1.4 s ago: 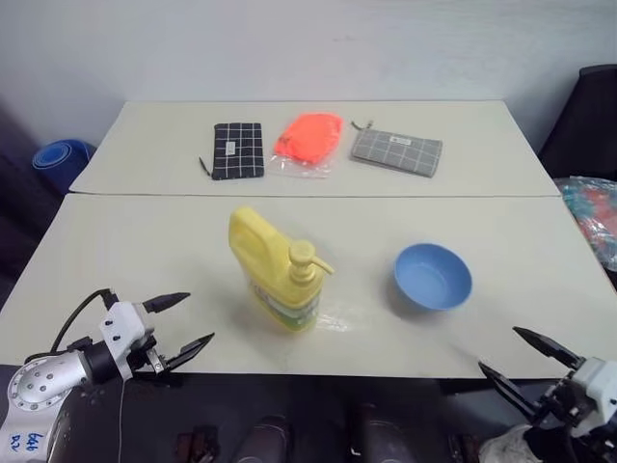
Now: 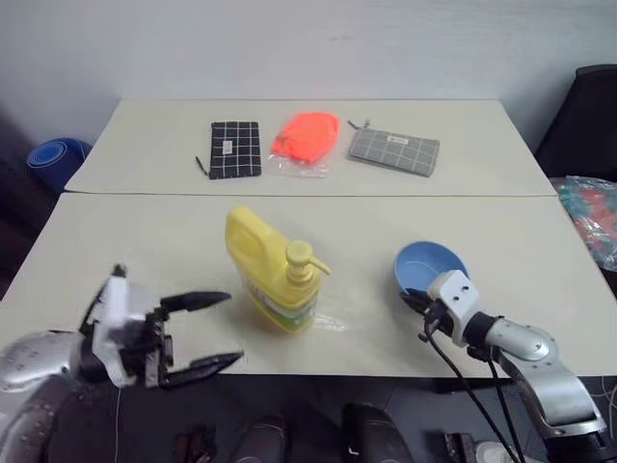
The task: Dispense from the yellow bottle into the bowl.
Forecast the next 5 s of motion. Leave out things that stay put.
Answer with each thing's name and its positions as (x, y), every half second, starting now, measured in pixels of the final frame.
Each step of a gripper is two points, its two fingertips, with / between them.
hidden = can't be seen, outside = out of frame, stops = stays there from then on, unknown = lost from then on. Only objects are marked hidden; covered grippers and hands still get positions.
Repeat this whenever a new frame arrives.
blue bowl: (431, 275) (415, 276) (407, 283) (406, 286) (407, 286) (413, 285) (391, 283) (378, 281) (374, 284) (373, 283) (405, 271)
left gripper: (231, 296)/(244, 354) (275, 230)/(281, 258) (294, 204)/(294, 210) (244, 263)/(246, 293) (228, 295)/(236, 345) (220, 275)/(231, 329) (282, 234)/(284, 248) (314, 232)/(314, 239) (324, 231)/(324, 238) (324, 236)/(324, 243) (303, 226)/(303, 231)
right gripper: (406, 288)/(399, 293) (407, 301)/(401, 308) (404, 309)/(401, 320) (411, 297)/(403, 329) (405, 297)/(395, 333) (396, 309)/(390, 315) (381, 317)/(378, 327) (371, 321)/(368, 333) (368, 327)/(366, 340) (366, 326)/(364, 340) (395, 304)/(390, 316)

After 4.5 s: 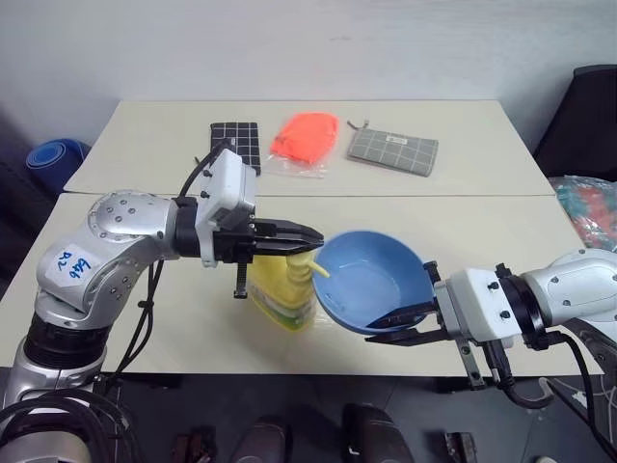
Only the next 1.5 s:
blue bowl: (373, 283) (405, 271) (425, 267) (438, 265)
left gripper: (324, 236)/(324, 243) (303, 226)/(303, 231) (217, 264)/(232, 289) (166, 295)/(192, 328)
right gripper: (366, 326)/(364, 340) (395, 304)/(390, 316) (419, 278)/(409, 309) (445, 286)/(429, 331)

